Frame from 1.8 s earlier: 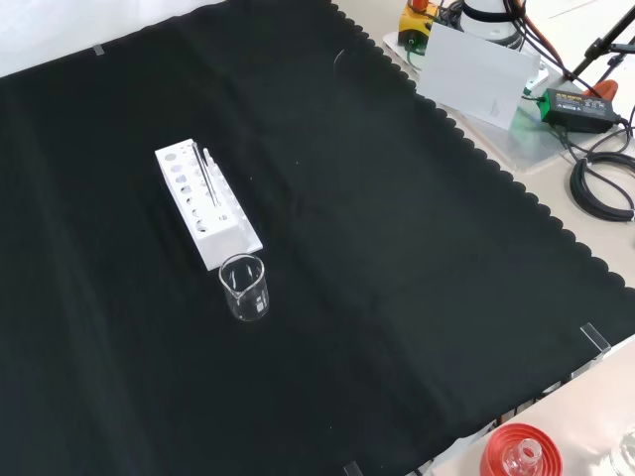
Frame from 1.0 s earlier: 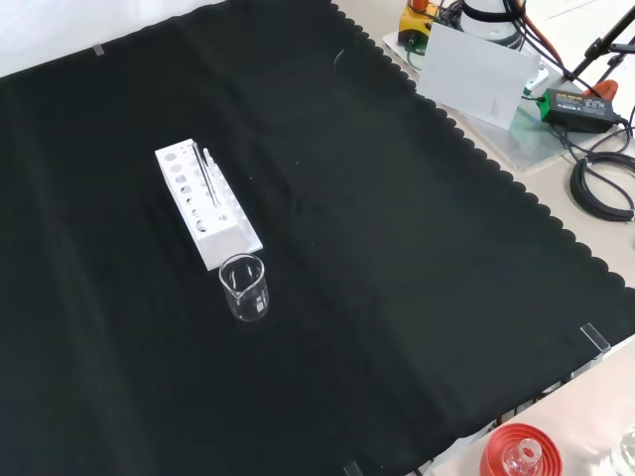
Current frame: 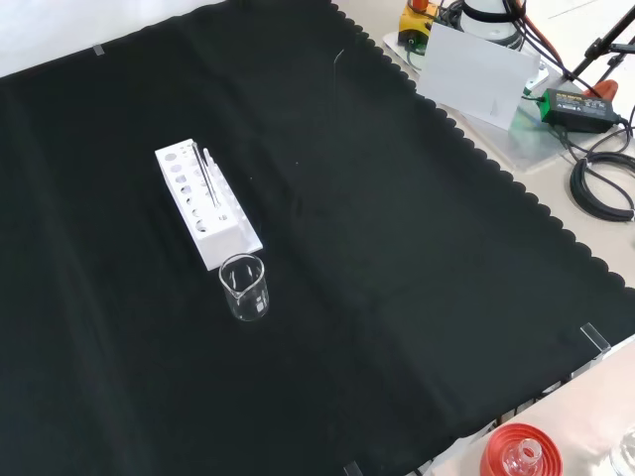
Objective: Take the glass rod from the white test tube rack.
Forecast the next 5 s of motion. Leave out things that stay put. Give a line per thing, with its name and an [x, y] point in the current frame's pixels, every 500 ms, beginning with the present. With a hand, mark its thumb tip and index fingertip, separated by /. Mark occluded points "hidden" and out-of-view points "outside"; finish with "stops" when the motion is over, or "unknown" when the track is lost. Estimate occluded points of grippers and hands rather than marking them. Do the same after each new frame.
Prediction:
white five-fingered robot hand: outside outside outside outside outside outside outside outside [255, 59]/[172, 55] [242, 74]/[160, 74] [229, 91]/[148, 96]

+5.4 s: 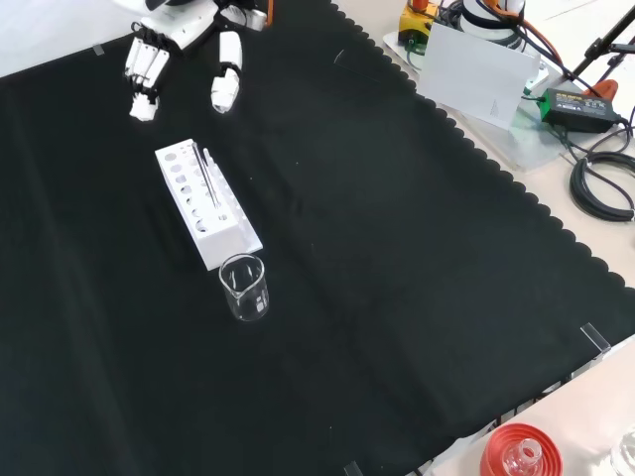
clear glass rod: [210, 190] [210, 190] [210, 190] [210, 190] [210, 190] [210, 190] [210, 190] [210, 190] [210, 190] [207, 184] [209, 172]
white five-fingered robot hand: [221, 108]/[143, 117] [229, 123]/[156, 135] [237, 137]/[168, 152] [238, 154]/[177, 171] [231, 167]/[184, 180] [221, 169]/[188, 179] [213, 166]/[192, 174] [209, 167]/[195, 173] [208, 171]/[196, 176] [205, 164]/[192, 169] [210, 146]/[196, 150]

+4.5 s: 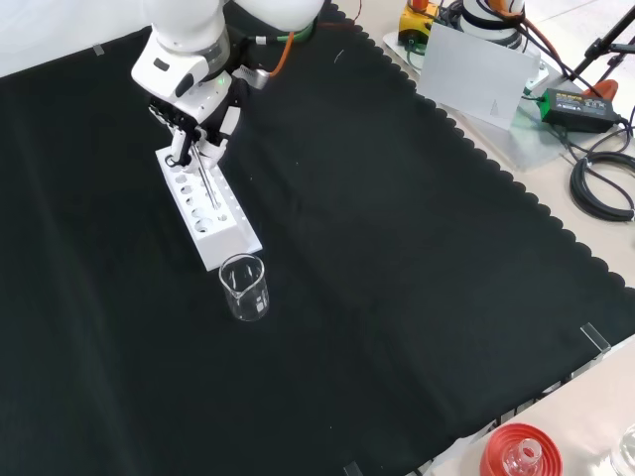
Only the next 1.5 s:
clear glass rod: [207, 184] [209, 172] [211, 159] [212, 149]
white five-fingered robot hand: [205, 164]/[192, 169] [210, 146]/[196, 150] [215, 128]/[200, 132] [219, 113]/[202, 117]

